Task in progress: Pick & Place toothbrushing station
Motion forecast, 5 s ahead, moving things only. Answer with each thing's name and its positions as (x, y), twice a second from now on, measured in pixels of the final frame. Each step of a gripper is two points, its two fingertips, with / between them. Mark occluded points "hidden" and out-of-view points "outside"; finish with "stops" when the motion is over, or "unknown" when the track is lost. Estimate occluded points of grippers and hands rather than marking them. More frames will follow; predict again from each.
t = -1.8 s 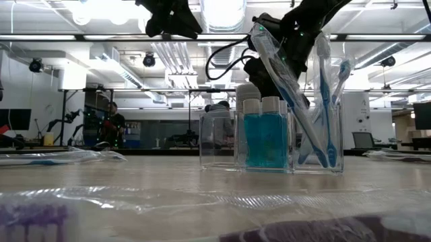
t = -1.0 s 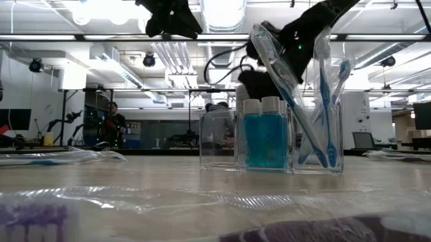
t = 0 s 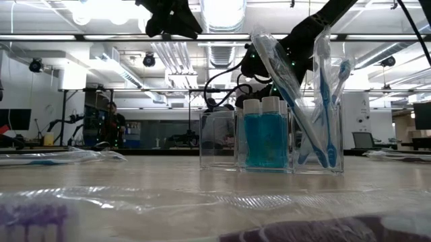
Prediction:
wrapped blue and white toothbrush: (290, 81) (290, 81) (290, 81) (290, 81) (289, 81) (289, 80) (288, 80) (288, 78) (286, 62) (284, 31) (279, 25)
robot's right gripper: (253, 148)/(265, 151) (257, 142)/(269, 144) (258, 155)/(269, 157) (260, 157)/(265, 158) (257, 152)/(257, 153) (251, 111)/(251, 111) (247, 59)/(247, 59) (258, 33)/(258, 33) (260, 9)/(260, 10) outside outside

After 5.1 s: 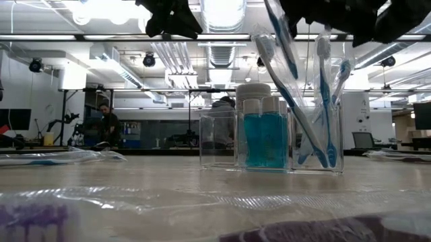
wrapped blue and white toothbrush: (277, 25) (278, 31) (286, 54) (290, 62) (284, 60) (283, 69) (292, 83) (297, 96) (294, 103) stops
robot's right gripper: outside outside (261, 13)/(261, 13) (263, 22)/(263, 22) (263, 11)/(263, 11) (255, 21)/(255, 21) (263, 36)/(263, 36) (268, 53)/(268, 53) (263, 57)/(263, 57) (263, 56)/(262, 57) (265, 51)/(261, 61)

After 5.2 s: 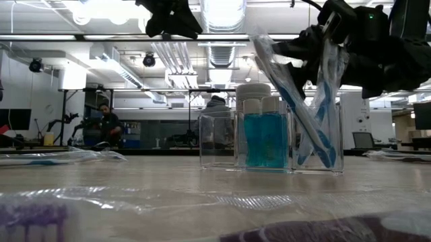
wrapped blue and white toothbrush: (329, 102) (329, 95) (329, 95) (328, 89) (328, 87) (328, 86) (328, 86) (328, 86) (327, 87) stops
robot's right gripper: (265, 49)/(259, 62) (266, 36)/(261, 51) (266, 39)/(260, 53) (267, 31)/(260, 49) (269, 27)/(258, 55) (271, 18)/(258, 49) (271, 19)/(258, 52) (269, 25)/(260, 50) (268, 28)/(261, 48) (268, 28)/(261, 48) (267, 33)/(260, 51)

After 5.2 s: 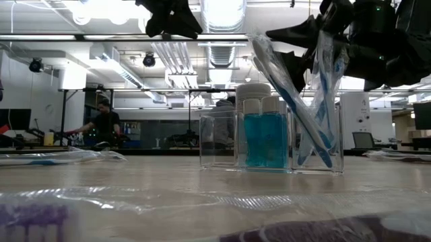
wrapped blue and white toothbrush: (326, 91) (325, 93) (325, 90) (325, 93) (325, 90) (325, 85) (325, 82) (321, 84) stops
robot's left gripper: (194, 37)/(199, 32) (194, 37)/(199, 32) (194, 37)/(199, 32) (194, 37)/(199, 32) (194, 37)/(199, 32) (194, 37)/(199, 32) (194, 37)/(199, 32) (194, 37)/(199, 32) (213, 23)/(214, 12) (213, 4)/outside (259, 6)/outside
robot's right gripper: (266, 35)/(260, 50) (264, 40)/(260, 53) (264, 31)/(259, 47) (262, 40)/(260, 48) (264, 33)/(262, 38) (265, 21)/(263, 27) (265, 24)/(262, 32) (254, 24)/(251, 32) (250, 21)/(248, 30) stops

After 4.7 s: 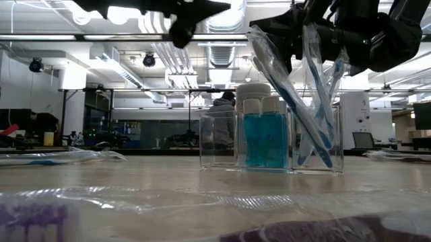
wrapped blue and white toothbrush: (319, 83) (319, 81) (319, 74) (319, 71) (315, 68) stops
robot's left gripper: (227, 5)/outside (271, 9)/outside (277, 26)/(284, 14) (286, 36)/(294, 23) (289, 27)/(296, 14) (289, 27)/(296, 14) (289, 27)/(296, 14) (289, 23)/(296, 9) (298, 46)/(306, 33) (298, 47)/(304, 39) (301, 45)/(303, 42)
robot's right gripper: (250, 24)/(248, 32) (251, 23)/(248, 31) (252, 18)/(249, 26) (253, 12)/(251, 20) (249, 7)/(247, 14) (249, 8)/(247, 15) (249, 8)/(247, 15) (249, 8)/(246, 15) (249, 8)/(247, 15) (248, 9)/(247, 15) (252, 1)/(249, 10)

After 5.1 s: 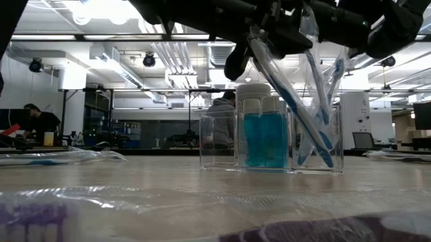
wrapped blue and white toothbrush: (316, 69) (318, 65) (322, 68) (321, 82) (316, 92) stops
robot's left gripper: (301, 46)/(302, 44) (301, 47)/(305, 41) (305, 38)/(312, 27) (302, 38)/(311, 24) (289, 36)/(298, 24) (267, 20)/(276, 10) (220, 46)/(228, 41) (197, 67)/(205, 65) (196, 62)/(201, 60) (173, 75)/(178, 73) (126, 87)/(132, 87)
robot's right gripper: outside/(251, 4) outside outside/(254, 3) outside/(255, 1) outside/(255, 1) outside/(258, 5) (282, 1)/(280, 10) (299, 35)/(298, 42) (309, 50)/(310, 55) (313, 51)/(314, 56) (314, 52)/(314, 56)

